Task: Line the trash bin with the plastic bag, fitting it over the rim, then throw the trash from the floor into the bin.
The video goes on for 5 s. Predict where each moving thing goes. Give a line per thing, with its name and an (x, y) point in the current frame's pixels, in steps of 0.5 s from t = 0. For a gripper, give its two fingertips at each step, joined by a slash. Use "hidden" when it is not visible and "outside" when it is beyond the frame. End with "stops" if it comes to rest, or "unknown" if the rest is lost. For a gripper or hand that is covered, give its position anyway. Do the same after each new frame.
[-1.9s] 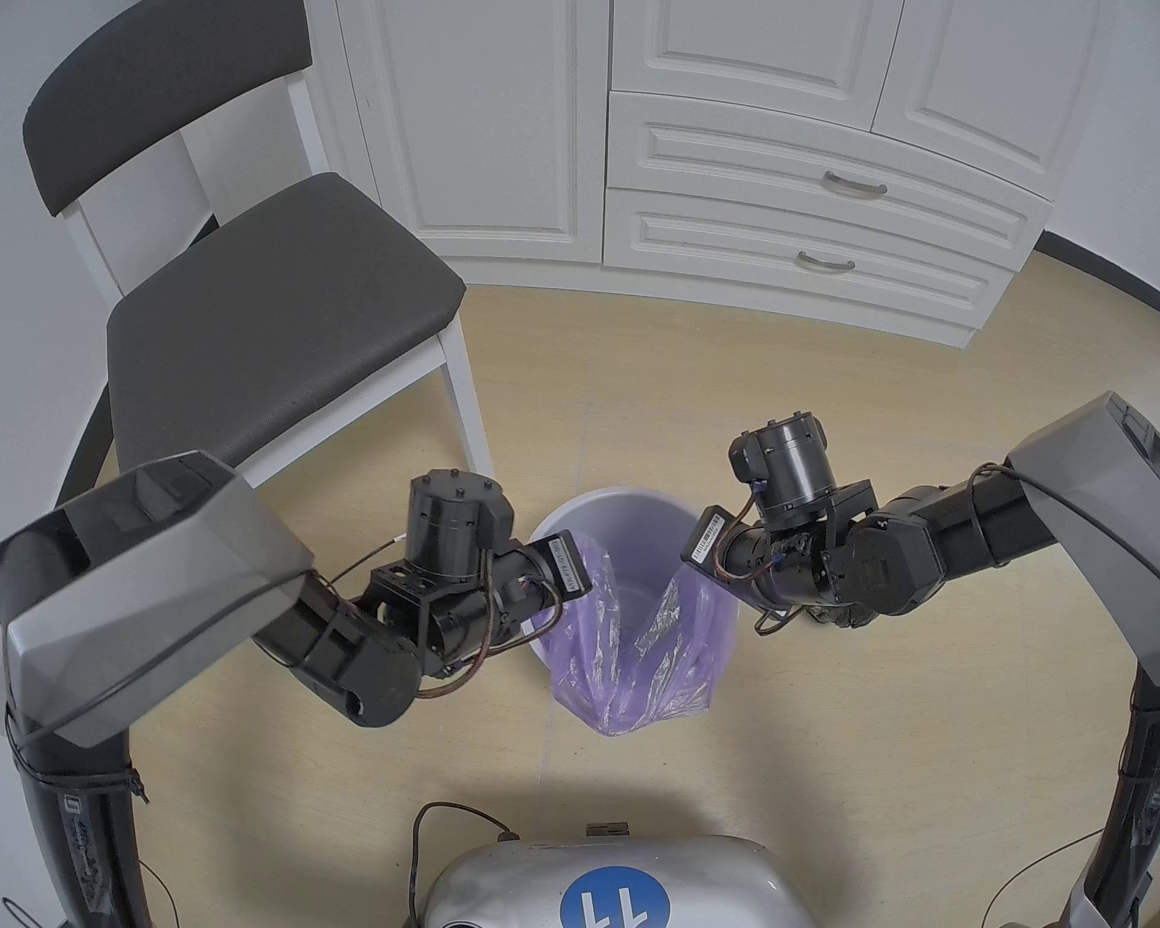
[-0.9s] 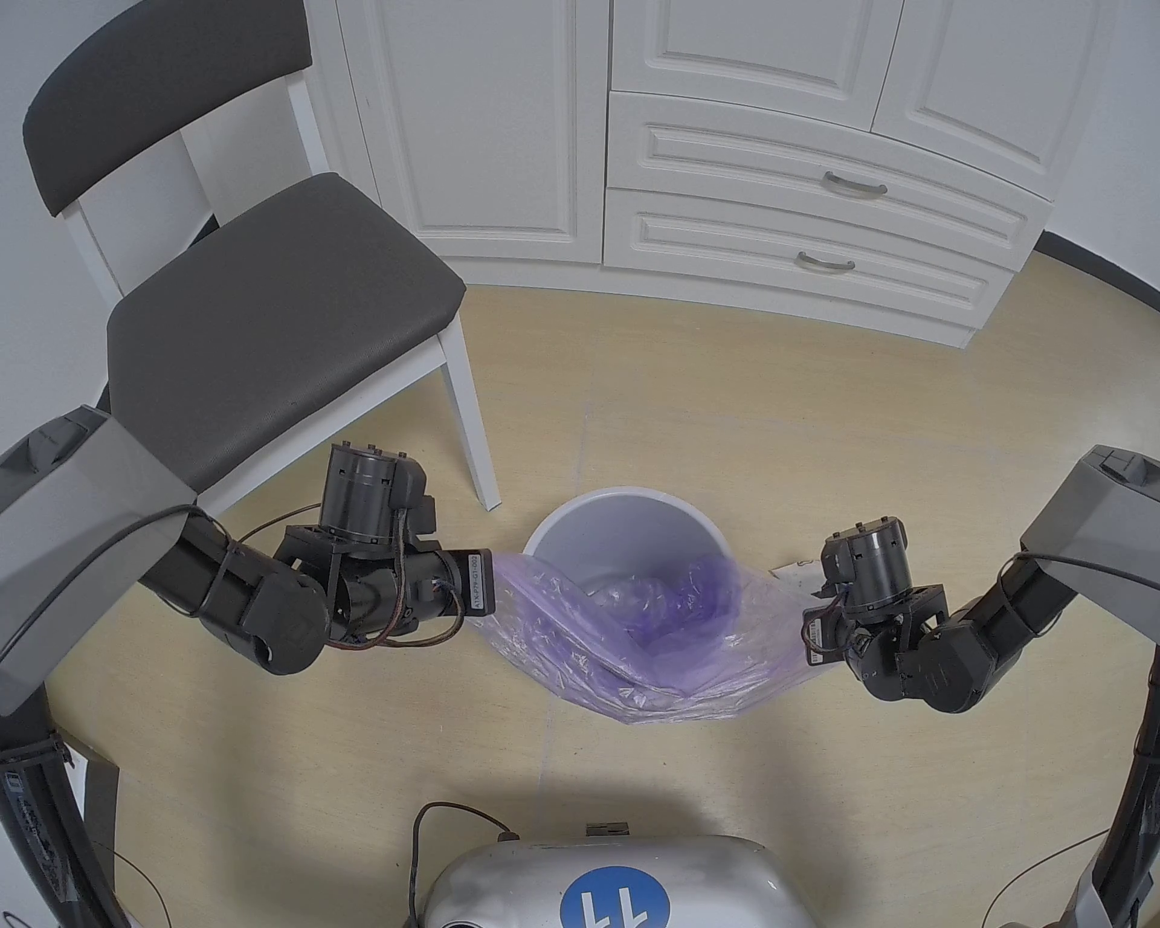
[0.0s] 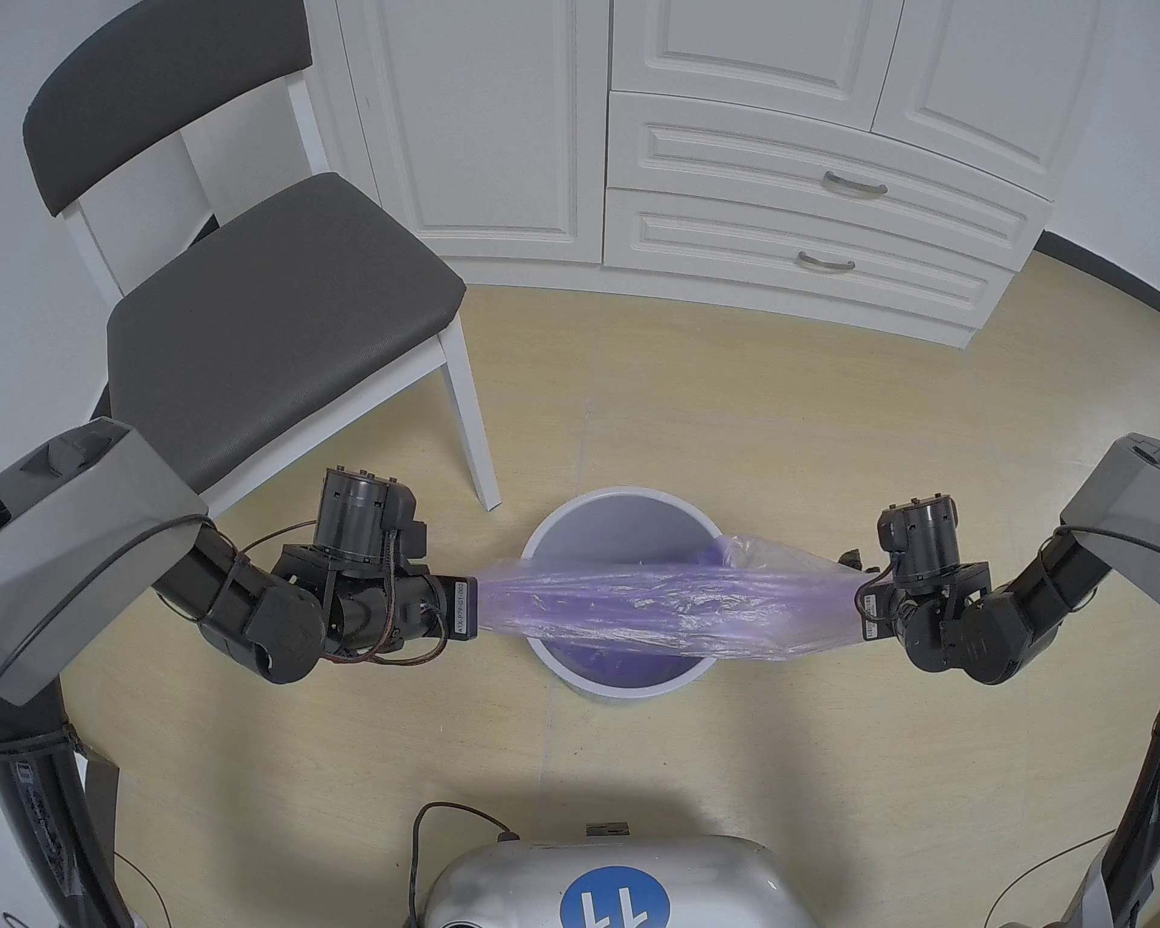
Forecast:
purple plastic bag: (663, 613) (680, 611) (687, 607) (663, 591) (670, 603) (674, 623) (661, 623) (648, 622) (634, 635) (628, 637) (630, 622)
robot's left gripper: (462, 595)/(467, 595) (479, 595)/(484, 595) (501, 605)/(506, 605) (464, 568)/(468, 568) (457, 618)/(461, 619) (431, 671)/(435, 673) (452, 666)/(456, 668) (457, 644)/(462, 645) (458, 629)/(462, 631) (437, 633)/(441, 635) (425, 617)/(429, 619)
robot's right gripper: (904, 591)/(908, 590) (924, 582)/(928, 581) (929, 581)/(933, 580) (884, 544)/(888, 544) (891, 600)/(895, 599) (906, 670)/(910, 667) (889, 686)/(893, 683) (856, 595)/(860, 594) (821, 580)/(825, 579) (800, 568)/(805, 567) (839, 574)/(843, 573)

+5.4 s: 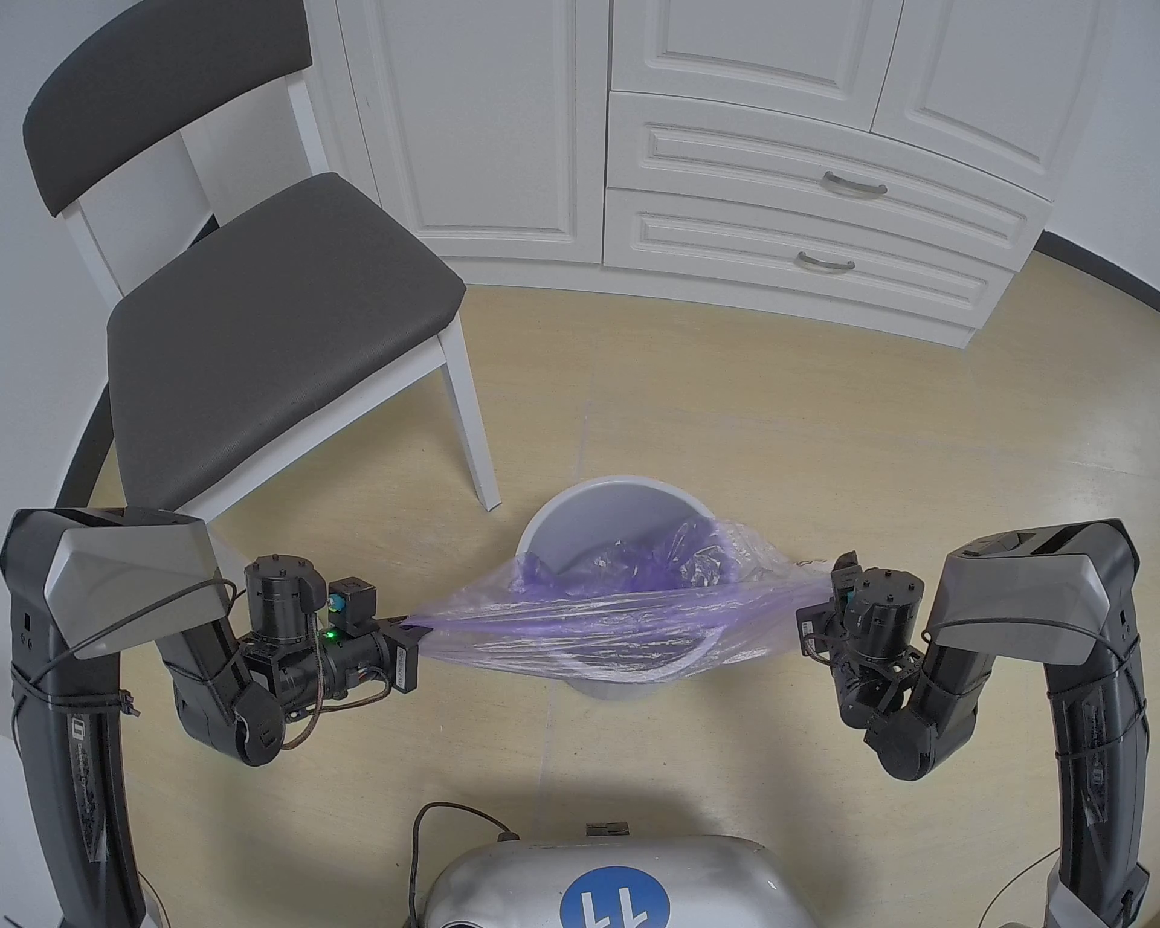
purple plastic bag: (633, 607) (634, 633) (652, 631) (645, 618) (639, 623) (634, 628) (629, 633) (631, 633) (632, 633) (631, 632) (627, 623)
robot's left gripper: (425, 619)/(429, 621) (441, 626)/(445, 628) (446, 615)/(450, 617) (442, 595)/(446, 596) (445, 600)/(448, 601) (443, 595)/(447, 596) (429, 574)/(465, 582) (415, 574)/(485, 590) (413, 573)/(483, 589) (414, 568)/(484, 584) (416, 578)/(486, 596)
robot's right gripper: (838, 581)/(842, 580) (794, 618)/(868, 589) (831, 618)/(891, 577) (880, 625)/(918, 594) (882, 611)/(920, 587) (802, 584)/(882, 556) (640, 682)/(711, 587) (621, 728)/(677, 637) (625, 684)/(683, 602) (651, 623)/(656, 615) (649, 572)/(653, 568)

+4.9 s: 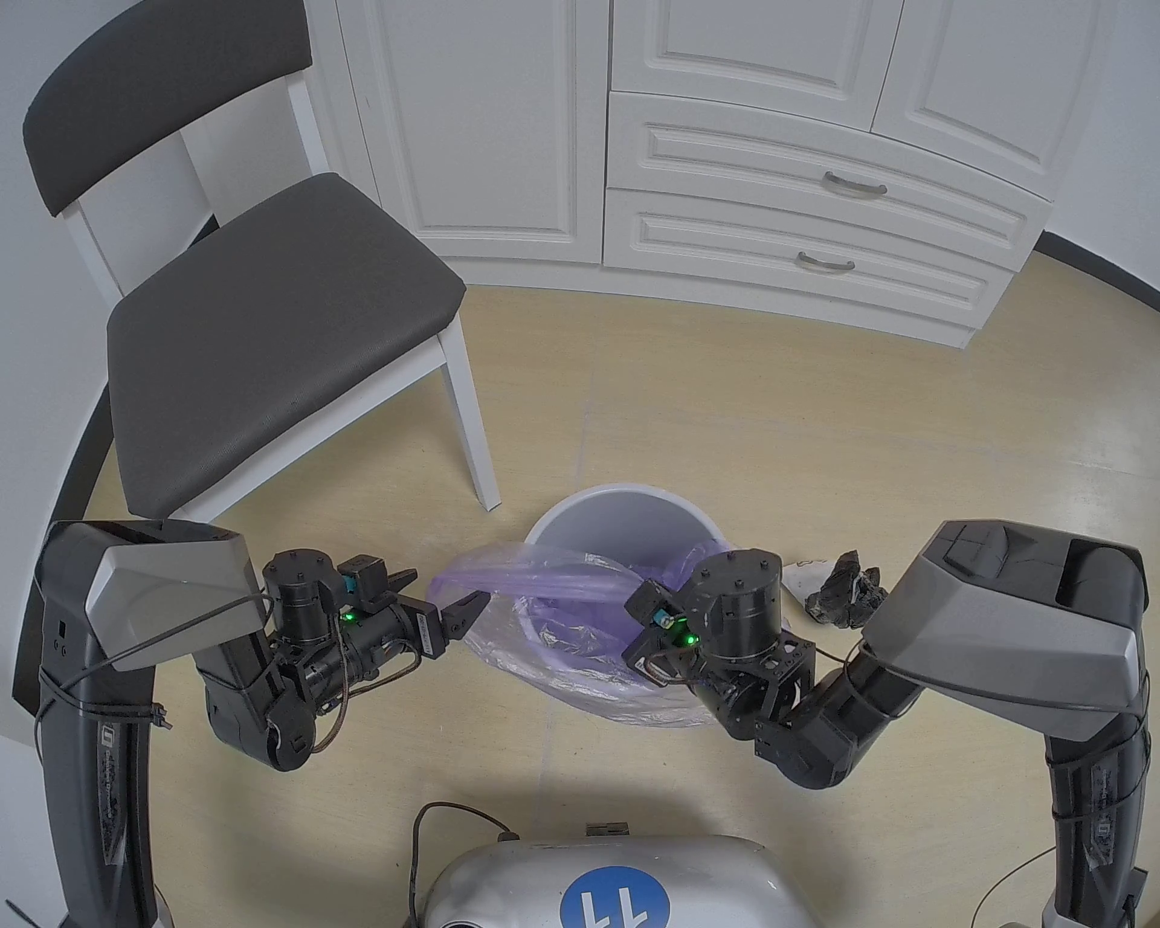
purple plastic bag: (627, 629) (626, 599) (630, 578) (636, 569) (633, 568) (627, 576) (627, 578) (627, 578) (627, 578) (633, 576) (640, 569)
robot's left gripper: (414, 574)/(484, 591) (423, 607)/(482, 644) (413, 609)/(472, 648) (413, 607)/(472, 646) (413, 606)/(472, 645) (412, 605)/(471, 644) (415, 595)/(474, 628) (407, 596)/(486, 602) (420, 558)/(503, 562) (421, 559)/(504, 562) (418, 541)/(500, 534)
robot's right gripper: (647, 588)/(650, 585) (656, 505)/(660, 502) (662, 454)/(666, 452) (687, 420)/(691, 418) (670, 425)/(691, 414) (649, 484)/(723, 435) (686, 521)/(776, 507) (688, 547)/(779, 559) (715, 535)/(797, 552) (733, 505)/(812, 528) (744, 480)/(816, 512)

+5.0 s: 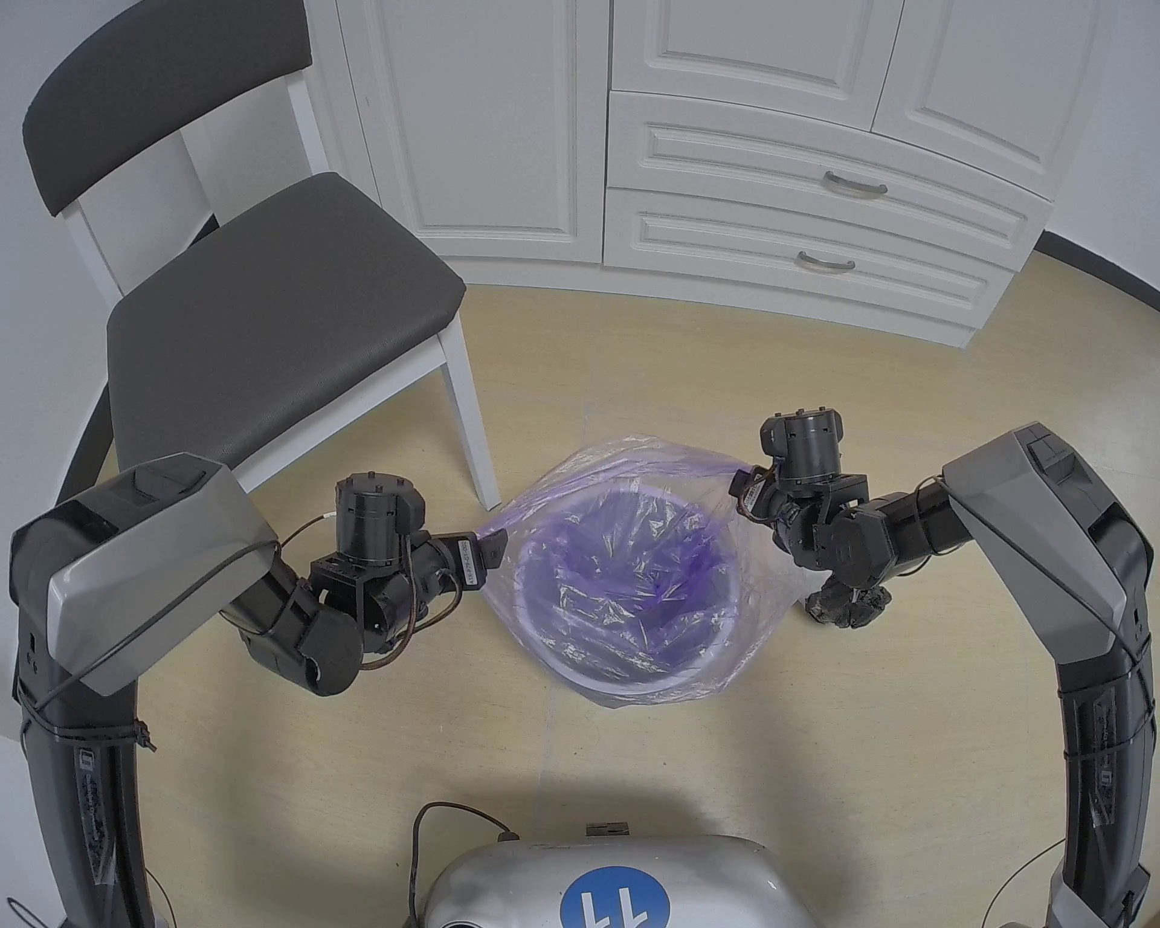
purple plastic bag: (640, 569) (636, 571) (634, 573) (631, 575) (632, 575) (635, 570) (637, 567) (635, 577) (632, 587) stops
robot's left gripper: (418, 541)/(500, 534) (419, 530)/(498, 514) (424, 536)/(504, 520) (427, 566)/(510, 570) (423, 567)/(502, 563) (436, 551)/(509, 533) (434, 540)/(504, 513) (437, 540)/(506, 513) (433, 568)/(503, 544) (409, 557)/(485, 538) (416, 582)/(494, 570)
robot's right gripper: (744, 480)/(816, 512) (711, 507)/(790, 534) (703, 487)/(780, 521) (733, 506)/(813, 529) (731, 496)/(808, 520) (728, 478)/(799, 509) (737, 459)/(802, 495) (727, 481)/(789, 517) (729, 500)/(789, 534) (739, 514)/(805, 545) (748, 524)/(819, 550)

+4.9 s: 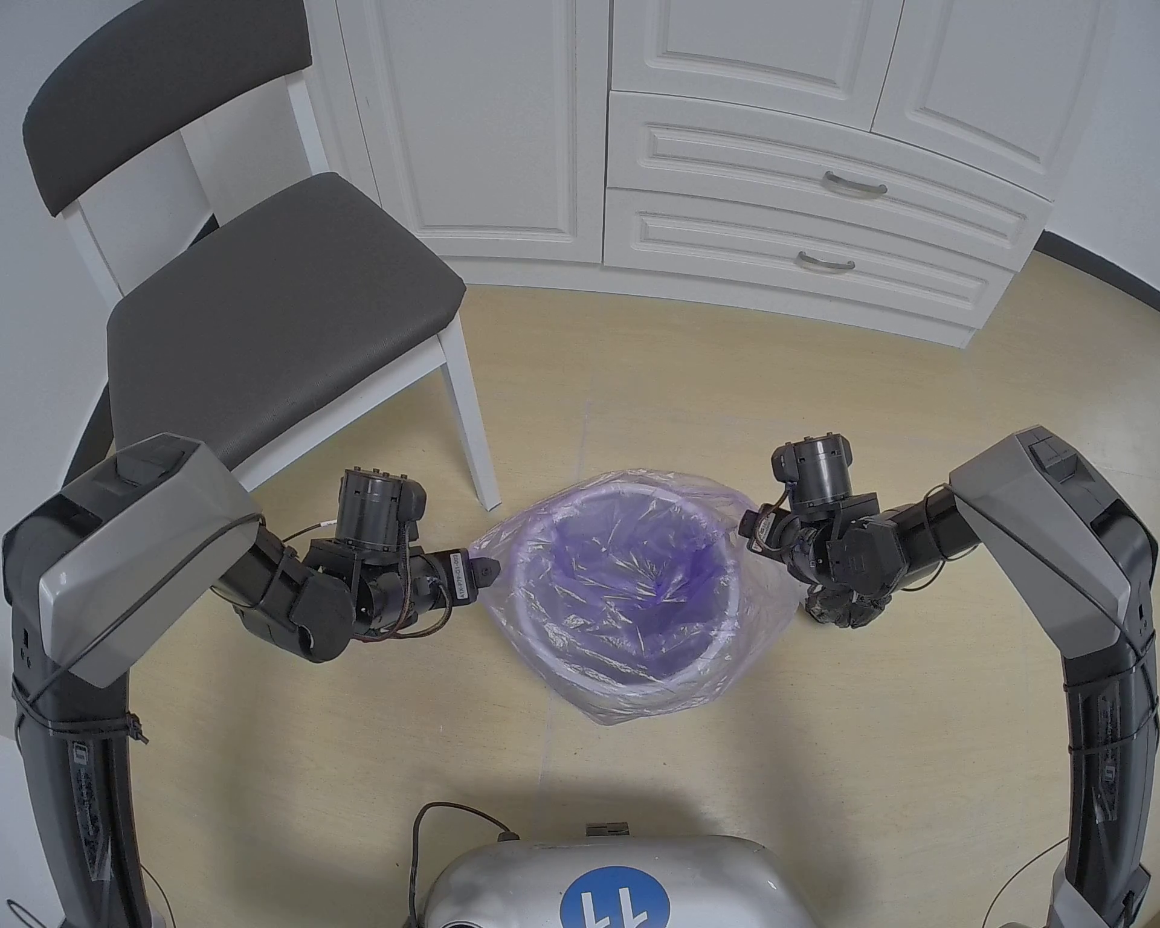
purple plastic bag: (633, 591) (633, 600) (632, 613) stops
robot's left gripper: (414, 578)/(493, 566) (410, 605)/(487, 594) (415, 622)/(489, 612) (414, 620)/(488, 608) (398, 584)/(474, 568) (401, 575)/(481, 561) (373, 532)/(456, 525) (356, 519)/(441, 515) stops
robot's right gripper: (749, 525)/(821, 551) (748, 542)/(822, 562) (743, 572)/(812, 591) (743, 580)/(810, 601) (750, 547)/(826, 565) (666, 549)/(756, 557) (576, 541)/(671, 542) (558, 618)/(650, 617) (553, 653)/(647, 651) (564, 613)/(656, 594) (596, 621)/(673, 571)

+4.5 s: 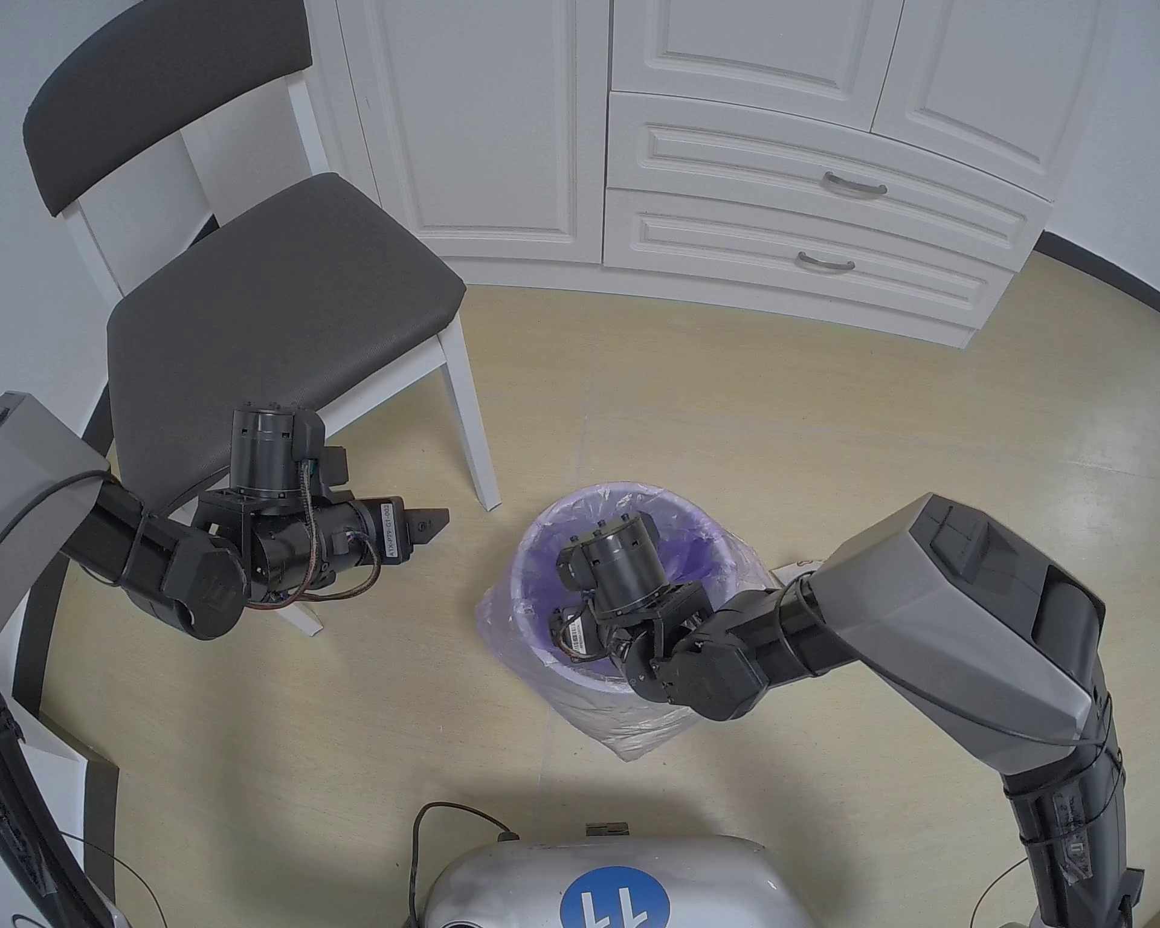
robot's left gripper: (357, 518)/(442, 515) (354, 518)/(438, 515) (355, 519)/(439, 516) (357, 540)/(440, 543) (391, 619)/(469, 635) (407, 613)/(479, 632) (438, 583)/(507, 601) (438, 592)/(506, 608) (438, 591)/(508, 604) (455, 587)/(525, 601) (413, 605)/(482, 614)
robot's right gripper: (564, 613)/(656, 594) (596, 621)/(673, 571) (611, 647)/(684, 593) (617, 590)/(703, 553) (744, 485)/(829, 505) (787, 460)/(861, 487) (783, 482)/(854, 507) (756, 518)/(824, 542) (713, 571)/(780, 588) (710, 584)/(776, 601) (719, 569)/(787, 588)

